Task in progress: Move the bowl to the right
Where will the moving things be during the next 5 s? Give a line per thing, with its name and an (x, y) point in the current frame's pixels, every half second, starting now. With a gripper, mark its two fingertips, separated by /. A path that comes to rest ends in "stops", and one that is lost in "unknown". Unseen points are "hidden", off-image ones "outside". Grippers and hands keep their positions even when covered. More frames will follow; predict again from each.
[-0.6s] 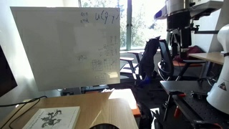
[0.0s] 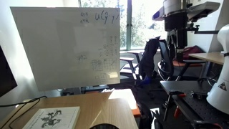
dark-rimmed bowl: (104, 128) (104, 128) (104, 128) (104, 128) (104, 128) (103, 128) (102, 128) (94, 125) (97, 119) (98, 113) (98, 110)
orange utensil: hidden hidden hidden hidden hidden hidden hidden hidden (88, 119) (91, 111) (93, 106)
gripper: (172, 57)/(179, 59) (147, 79)/(148, 83) (120, 105)/(113, 112) (113, 123)/outside outside outside outside (107, 121)/(106, 121) (113, 112)/(112, 112) (116, 107)/(115, 107) (116, 106)/(114, 106)

